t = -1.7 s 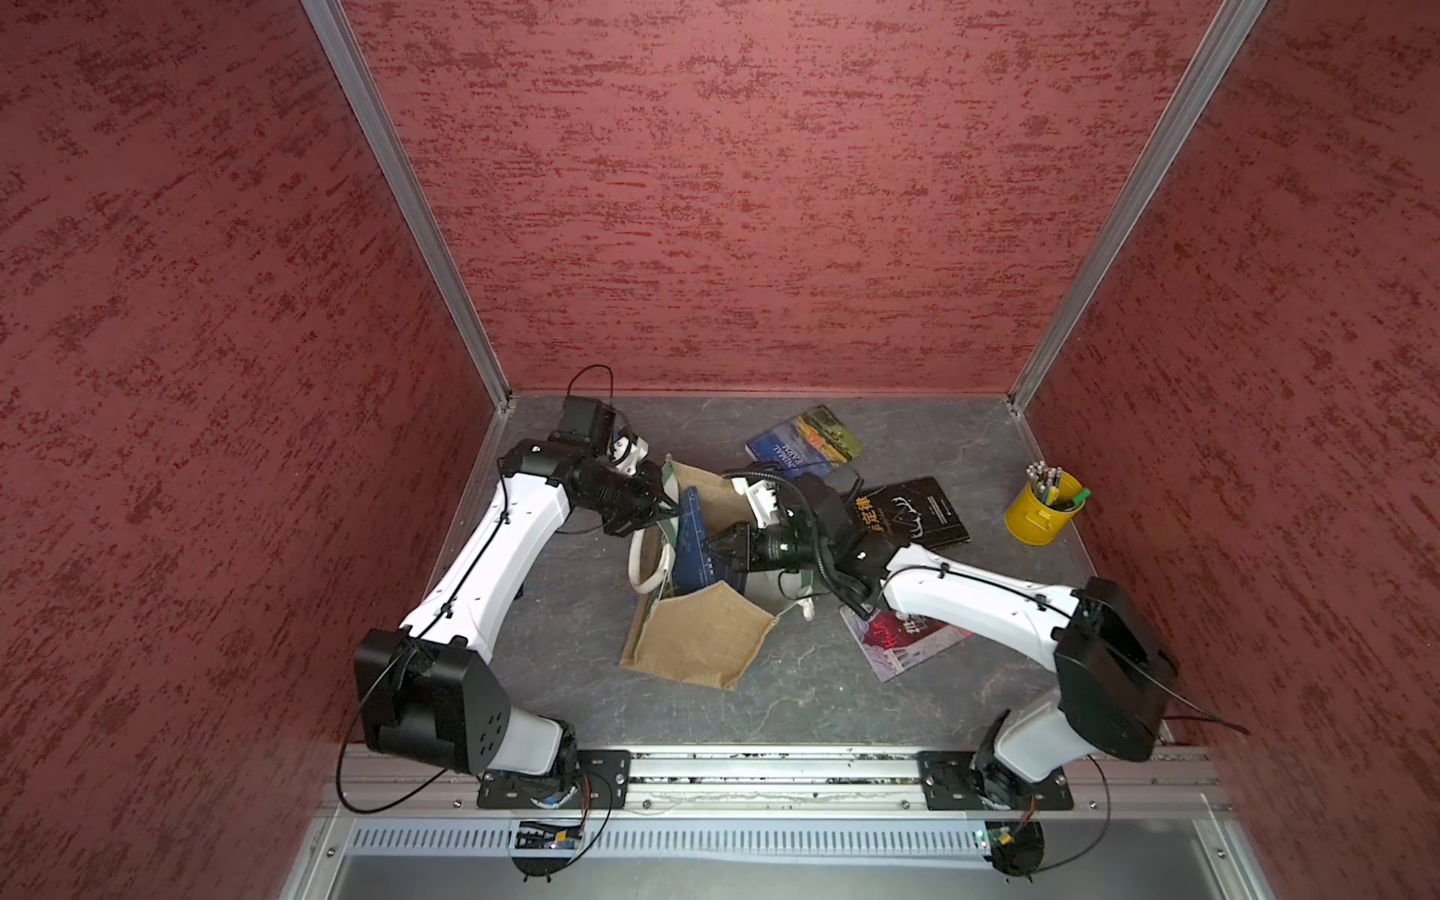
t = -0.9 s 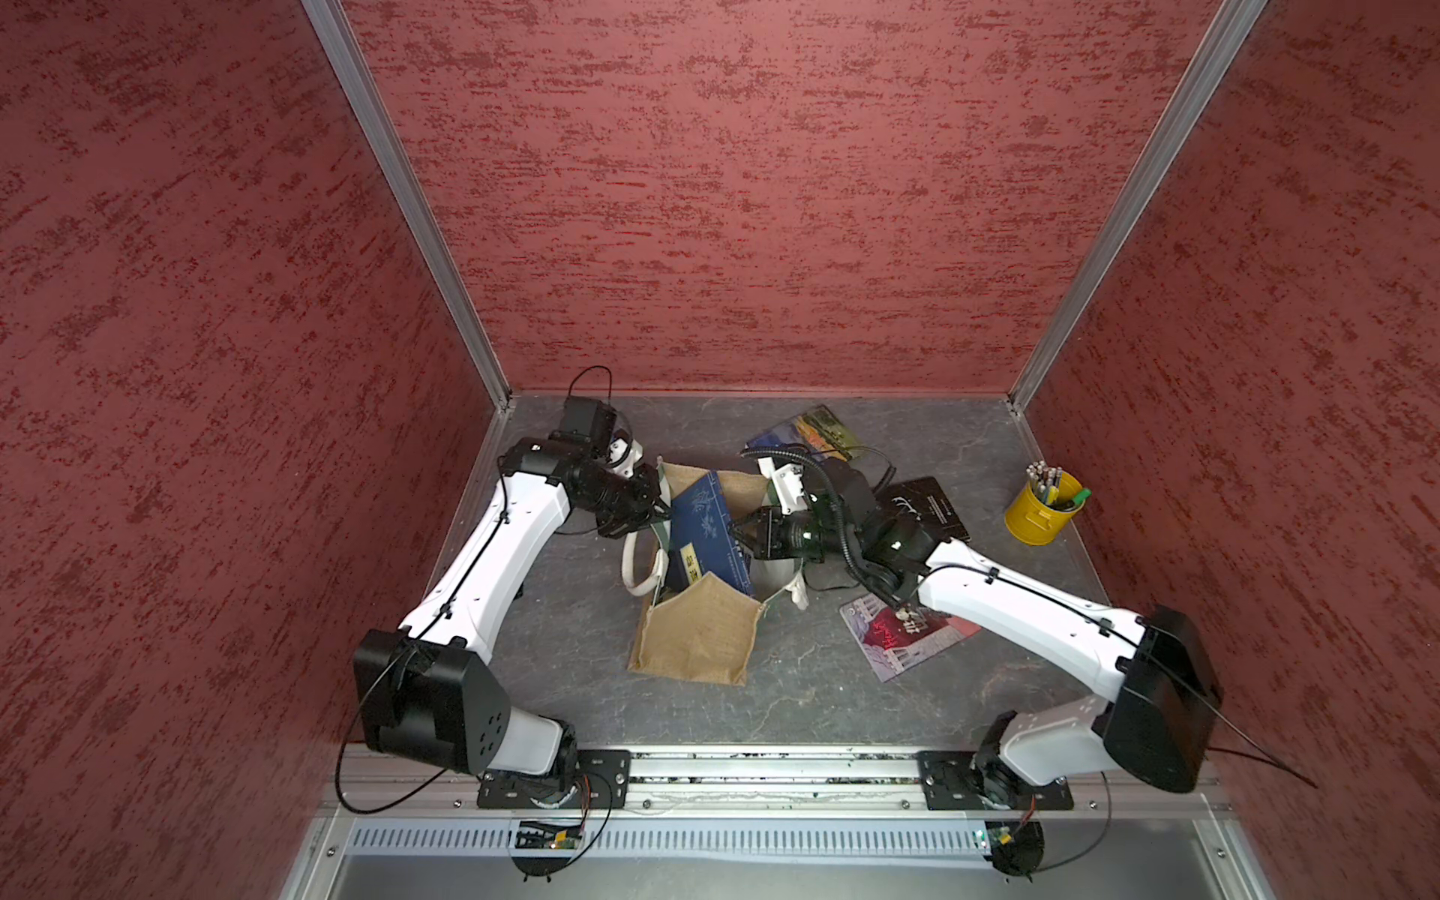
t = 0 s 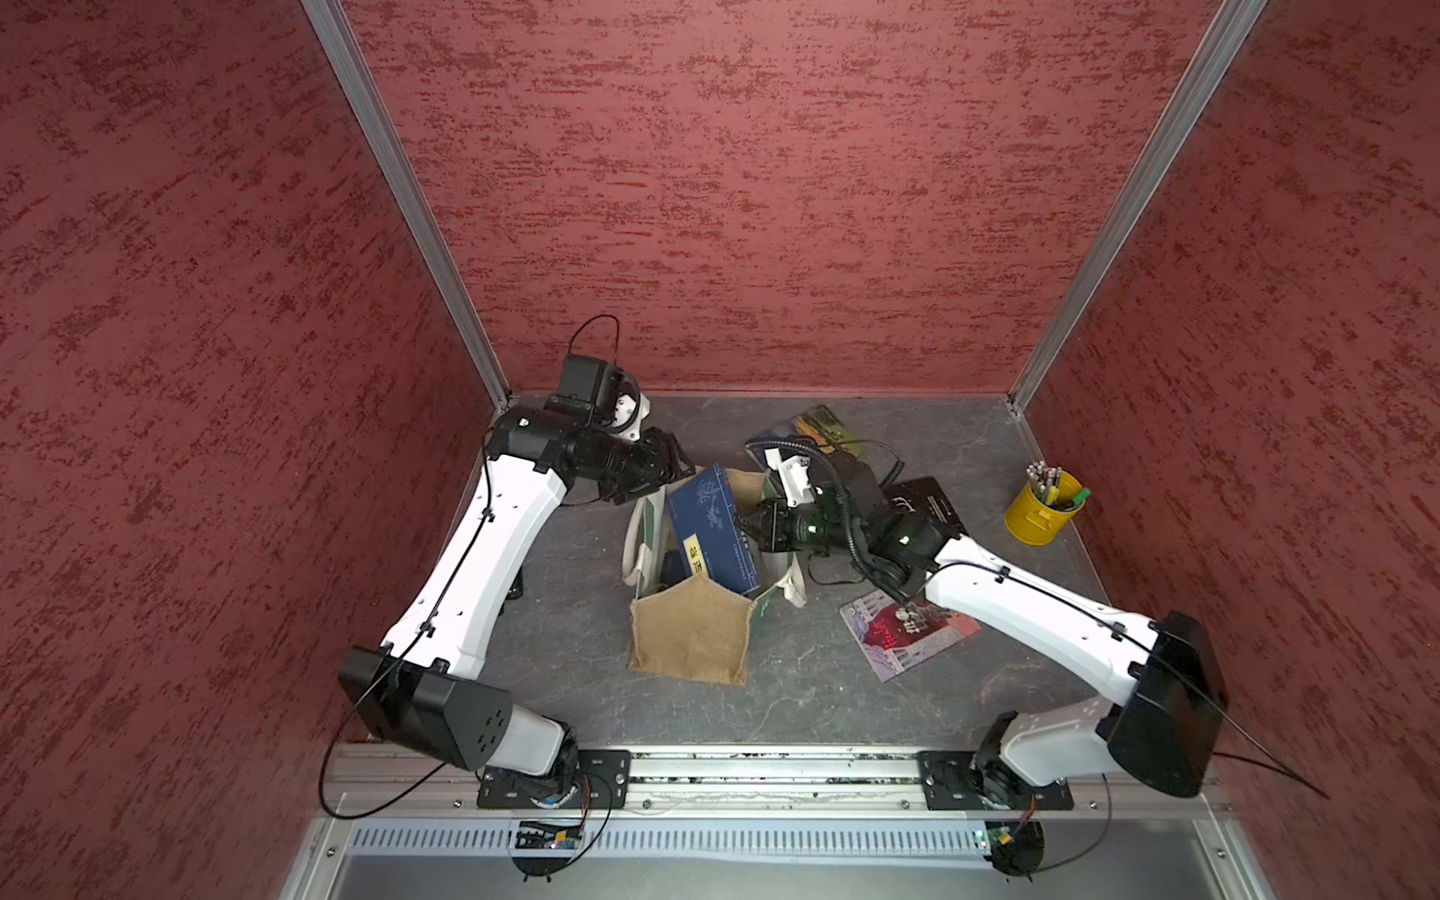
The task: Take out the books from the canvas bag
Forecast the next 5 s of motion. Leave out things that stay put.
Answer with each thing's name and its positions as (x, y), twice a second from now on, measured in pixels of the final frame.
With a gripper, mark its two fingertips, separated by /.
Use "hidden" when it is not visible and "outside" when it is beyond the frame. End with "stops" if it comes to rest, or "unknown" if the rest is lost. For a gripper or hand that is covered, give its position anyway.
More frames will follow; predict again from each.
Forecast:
tan and green canvas bag: (709, 576) (706, 576) (706, 574) (706, 572) (706, 571) (706, 571) (706, 571) (685, 561) (670, 553) stops
dark blue book with yellow label: (713, 535) (713, 535) (774, 520) (835, 504) (857, 497) (855, 495) (847, 490) stops
dark blue book with yellow label: (700, 583) (700, 583) (702, 582) (704, 581) (704, 580) (704, 580) (704, 580) (680, 568) (664, 560) stops
robot's left gripper: (661, 485)/(693, 471) (673, 485)/(706, 470) (631, 463)/(661, 445) (633, 496)/(662, 480) (637, 510)/(666, 495) (644, 520)/(665, 509) (654, 515)/(655, 514) (633, 511)/(634, 511) (613, 511)/(613, 510) stops
robot's right gripper: (736, 518)/(738, 518) (733, 516)/(736, 516) (832, 421)/(834, 422) (868, 495)/(868, 495) (861, 464)/(887, 491) (873, 507)/(902, 533) (871, 509)/(872, 510) (851, 491)/(851, 491) (815, 513)/(831, 541) (812, 505)/(811, 536) (837, 501)/(831, 512)

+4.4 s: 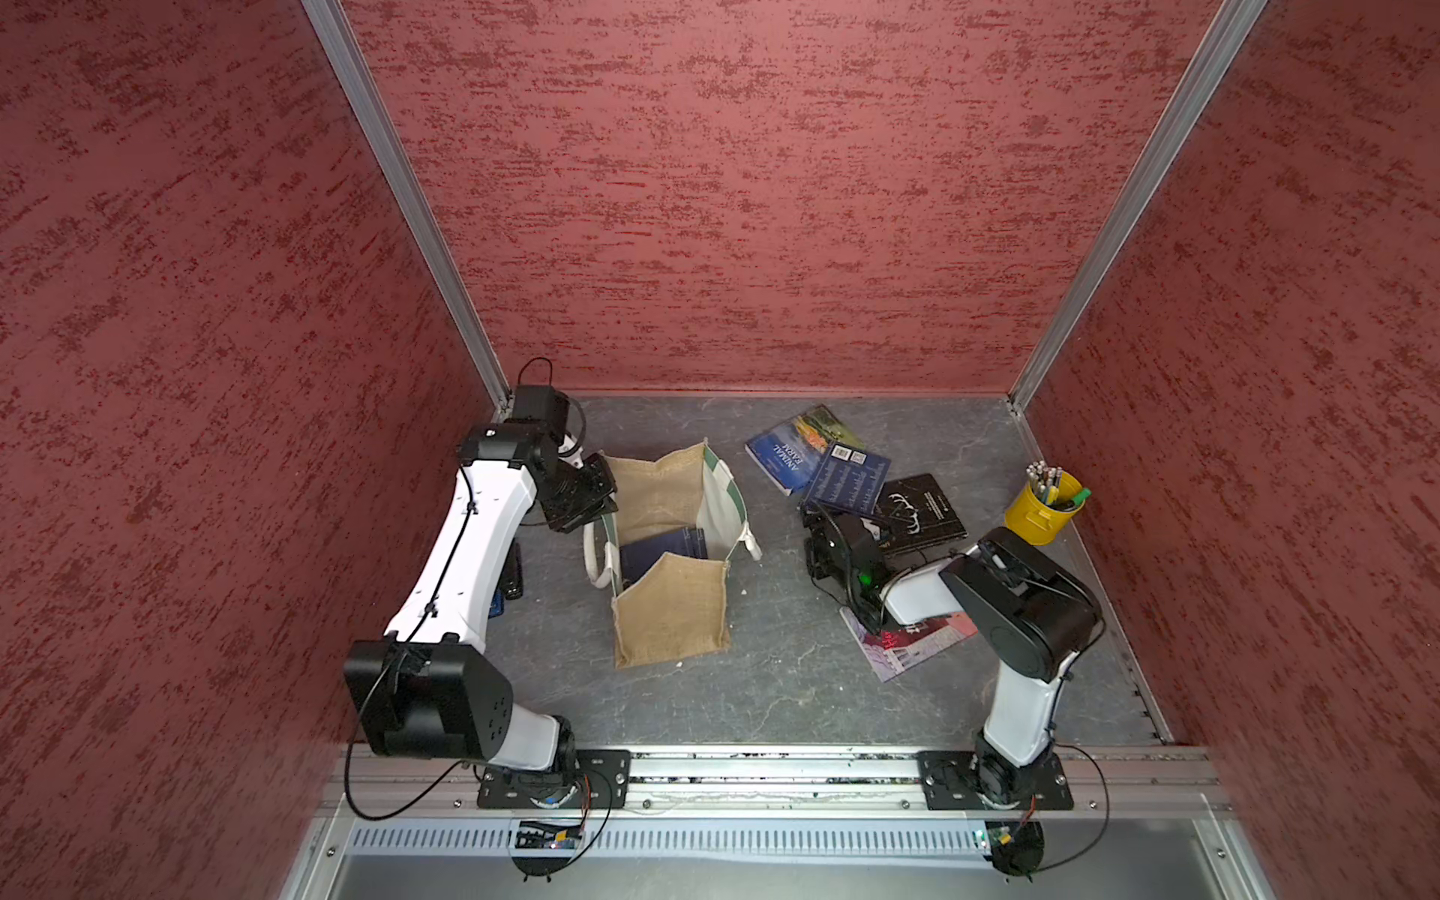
dark blue book with yellow label: (844, 484) (844, 484) (850, 488) (846, 480) (842, 472) (803, 472) (792, 511) (796, 511) (792, 527) (785, 553) (785, 558)
robot's left gripper: (614, 510)/(615, 509) (616, 509)/(617, 509) (620, 508)/(621, 508) (619, 507)/(620, 507) (616, 504)/(616, 504) (609, 504)/(609, 504) (607, 505)/(607, 505) (618, 499)/(618, 498) (621, 499)/(622, 498) (628, 492)/(628, 491) (635, 489)/(636, 488)
robot's right gripper: (807, 506)/(809, 538) (834, 500)/(827, 519) (842, 513)/(842, 515) (823, 447)/(824, 449) (844, 481)/(848, 481) (809, 524)/(816, 520) (802, 518)/(844, 512) (814, 463)/(839, 469) (810, 486)/(820, 488) (814, 469)/(840, 478) (714, 502)/(743, 508)

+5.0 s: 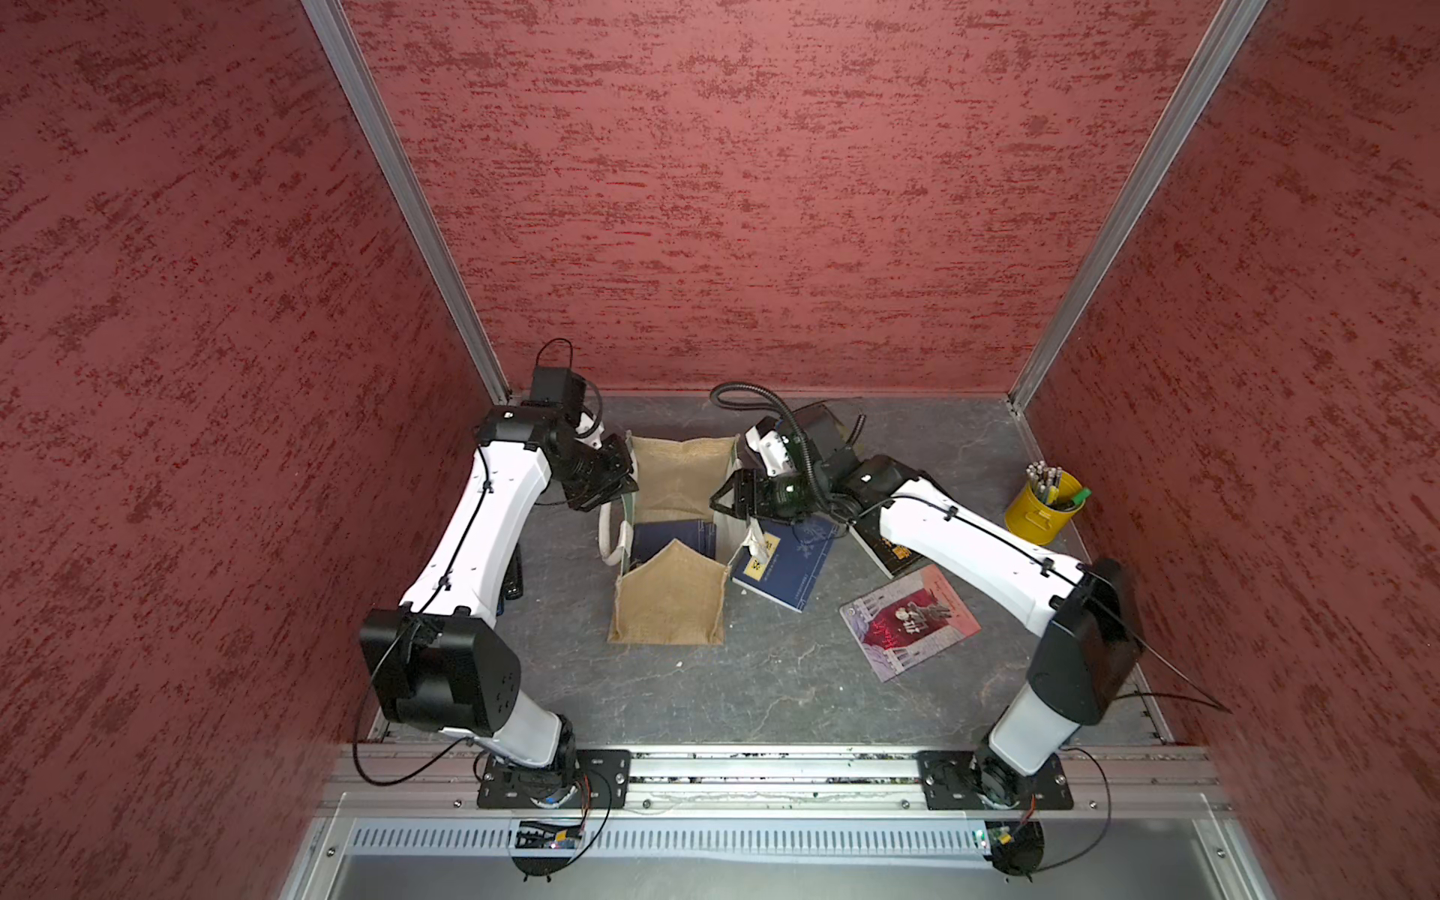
tan and green canvas bag: (675, 540) (677, 493) (659, 481) (652, 499) (655, 517) (667, 525) (679, 534) (689, 540) stops
dark blue book with yellow label: (673, 549) (684, 508) (660, 497) (648, 508) (649, 522) (664, 532) (678, 543) (691, 550) (699, 544) stops
robot's left gripper: (635, 489)/(636, 488) (625, 460)/(626, 460) (601, 430)/(601, 429) (603, 433)/(603, 432) (636, 463)/(636, 463) (607, 425)/(608, 425) (609, 486)/(610, 486) (608, 512)/(645, 504) (623, 515)/(665, 506) (632, 505)/(670, 498) (661, 504)/(662, 504)
robot's right gripper: (714, 502)/(743, 508) (722, 465)/(722, 465) (693, 461)/(693, 461) (704, 523)/(733, 514) (704, 516)/(705, 516) (693, 470)/(693, 470) (721, 509)/(721, 509) (720, 527)/(720, 527) (723, 522)/(725, 522) (720, 514)/(721, 514) (709, 516)/(715, 514)

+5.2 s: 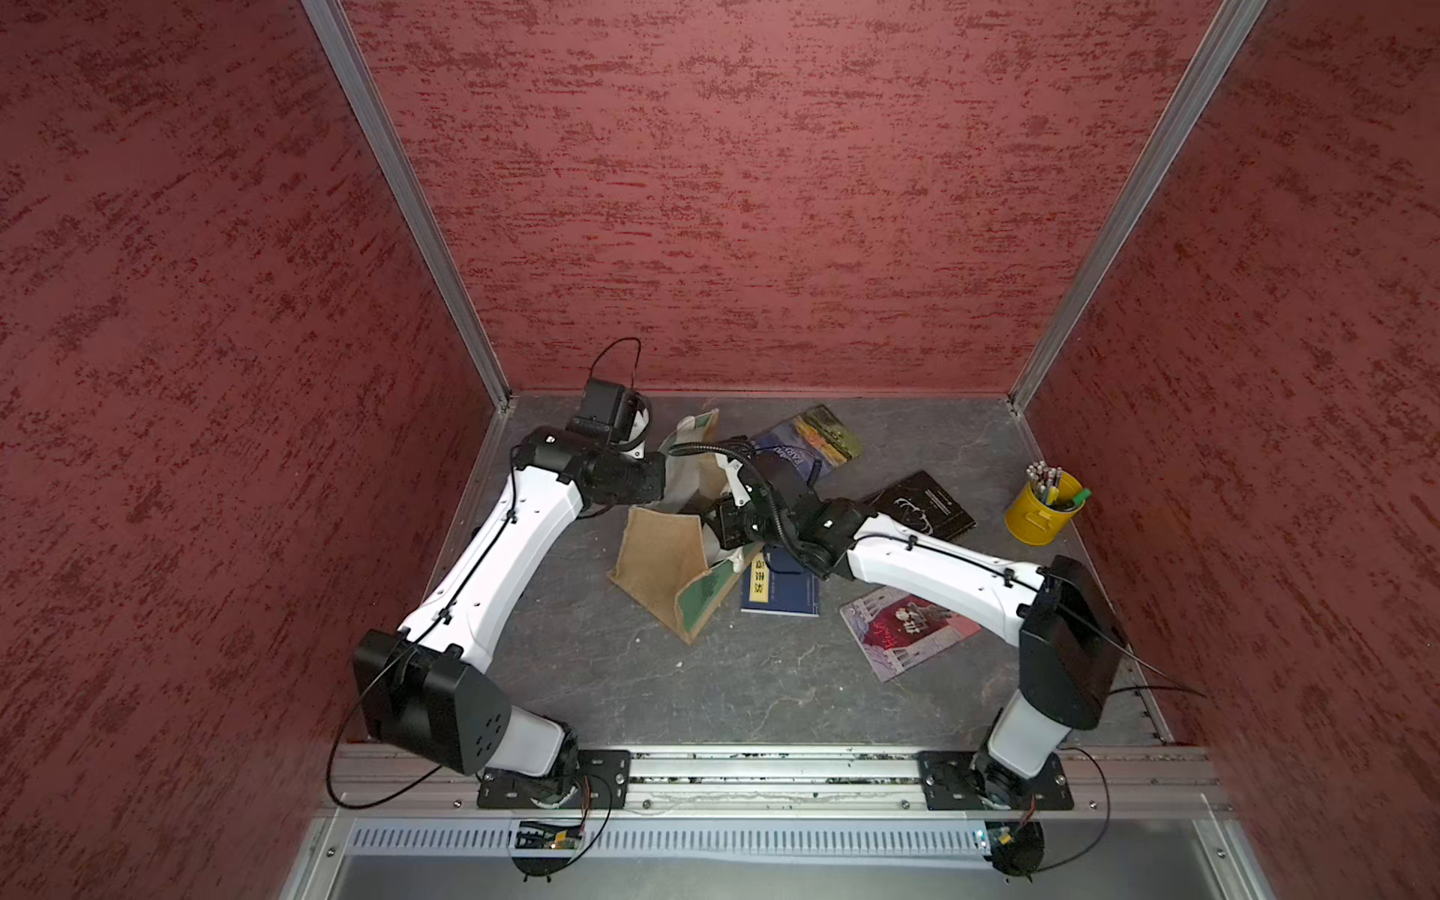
tan and green canvas bag: (688, 531) (686, 506) (680, 517) (646, 505) (612, 493) (641, 511) (670, 529) stops
robot's left gripper: (653, 485)/(655, 485) (667, 449)/(668, 449) (694, 523)/(695, 523) (615, 465)/(617, 465) (643, 444)/(645, 444) (675, 535)/(676, 536) (654, 521)/(655, 521) (664, 523)/(666, 523) (676, 526)/(677, 526) stops
robot's right gripper: (703, 515)/(716, 512) (732, 508)/(764, 500) (765, 547)/(795, 545) (759, 532)/(789, 530) (762, 530)/(793, 528) (764, 547)/(794, 546) (732, 545)/(759, 544) (716, 534)/(742, 535) (703, 540)/(729, 547) (708, 542)/(718, 546) (734, 535)/(738, 537)

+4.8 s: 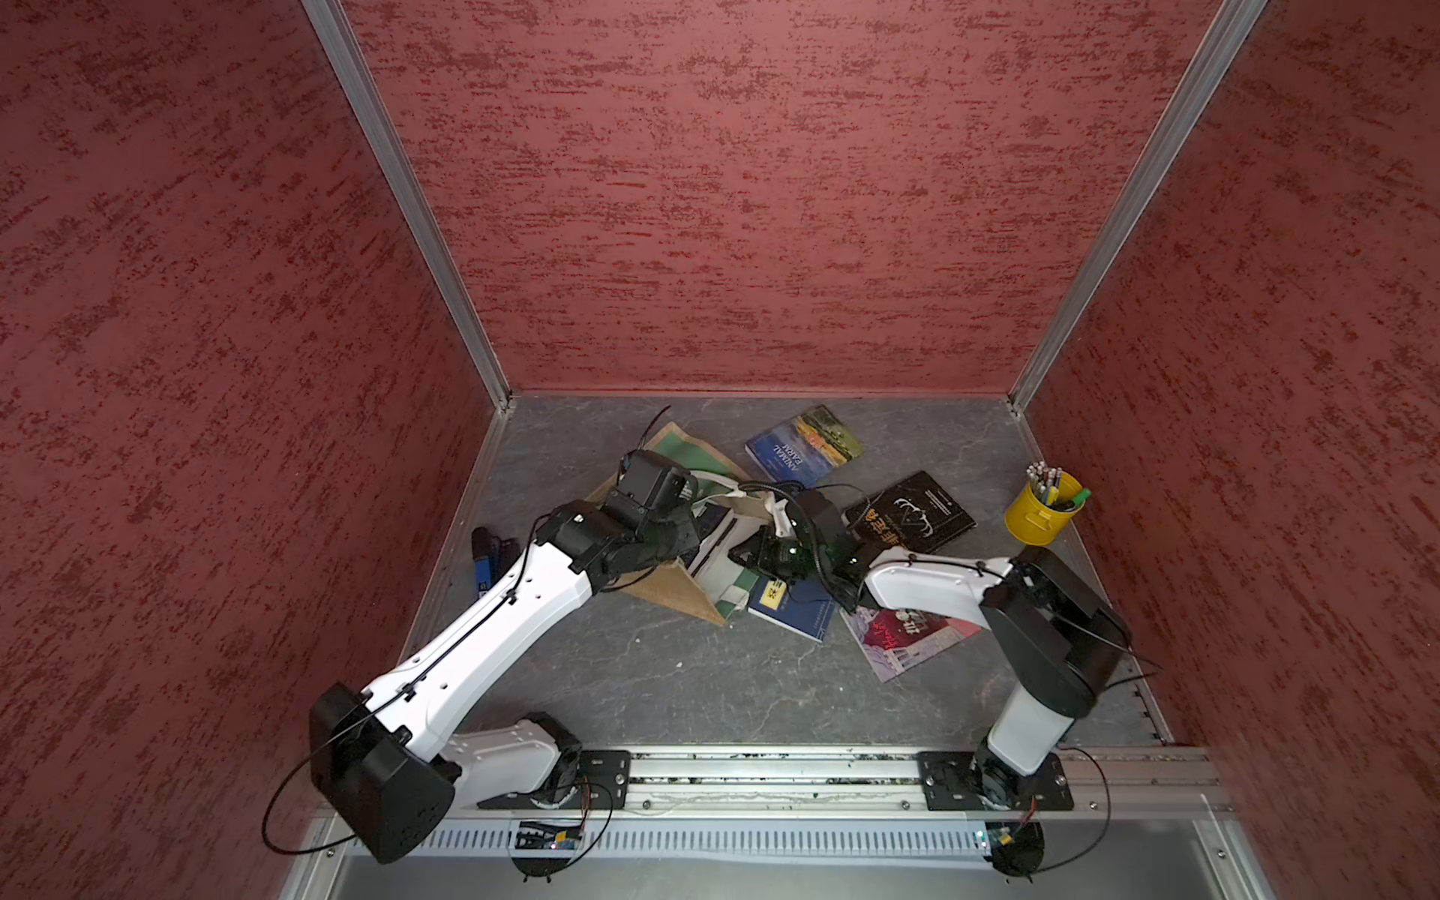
robot's right gripper: (728, 554)/(730, 555) (711, 548)/(724, 548) (700, 557)/(718, 560) (709, 528)/(730, 536) (705, 530)/(716, 534) (745, 523)/(745, 523) (719, 539)/(735, 545) (704, 538)/(723, 546) (690, 532)/(699, 538) (679, 539)/(693, 546) (660, 536)/(671, 542)

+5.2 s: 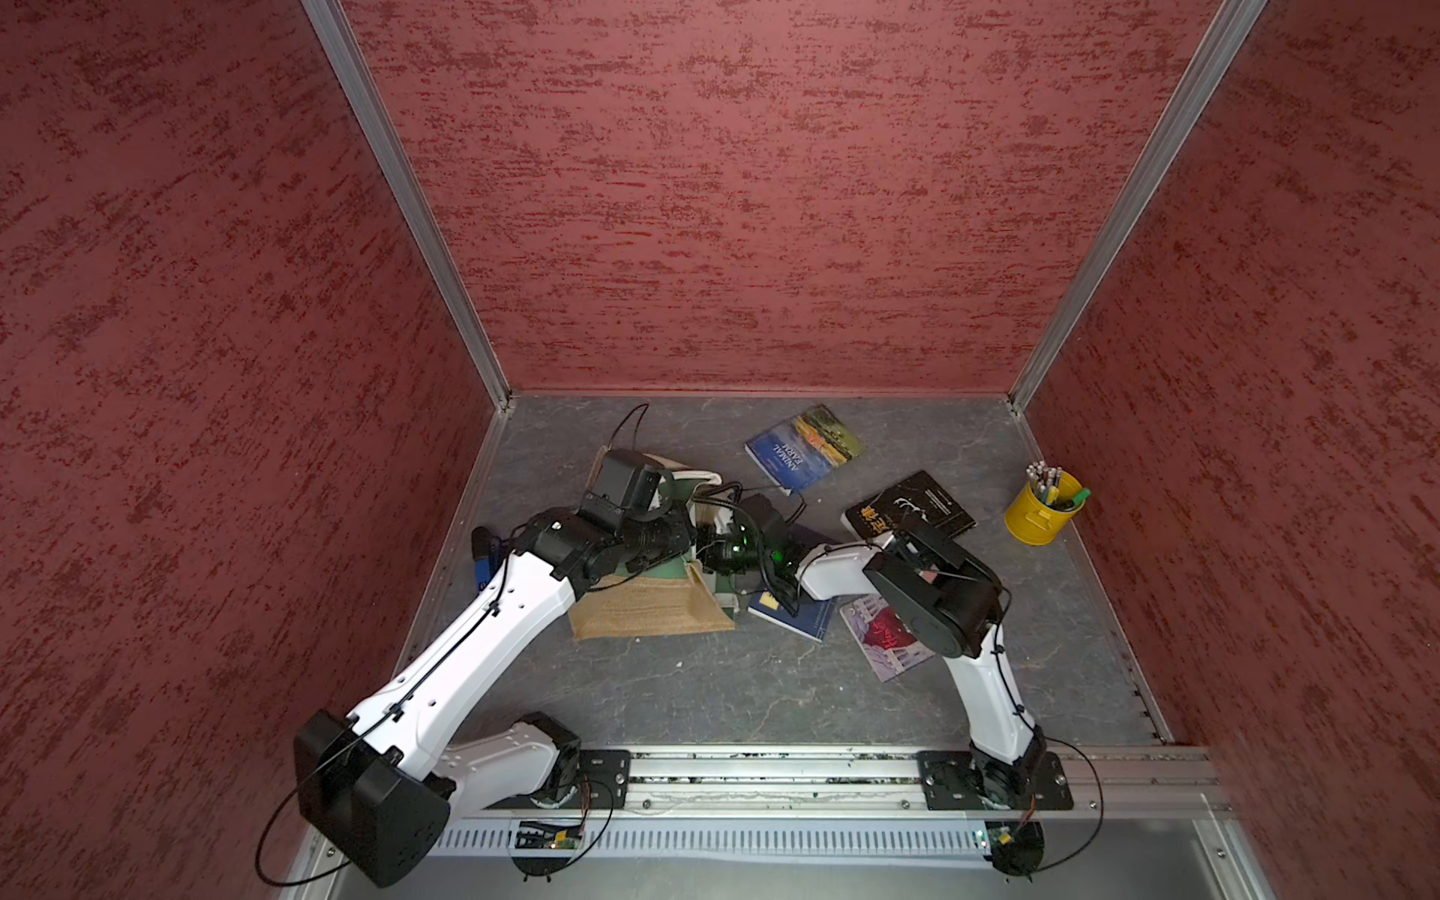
tan and green canvas bag: (652, 547) (651, 551) (648, 549) (650, 547) (662, 542) (674, 537) (682, 533) stops
dark blue book with yellow label: hidden (688, 551) (699, 566) (704, 567) (712, 565) stops
robot's left gripper: (694, 535)/(696, 534) (668, 554)/(669, 553) (668, 555)/(669, 555) (670, 550)/(671, 549) (668, 548)/(669, 548) (657, 533)/(658, 532) (666, 540)/(667, 539) stops
robot's right gripper: (664, 549)/(665, 550) (700, 533)/(700, 533) (728, 554)/(734, 555) (723, 575)/(747, 579) (724, 587)/(726, 587) (759, 576)/(760, 576) (779, 591)/(790, 593) (755, 574)/(774, 578) (735, 577)/(756, 582) (738, 581)/(756, 586) (732, 595)/(738, 596)

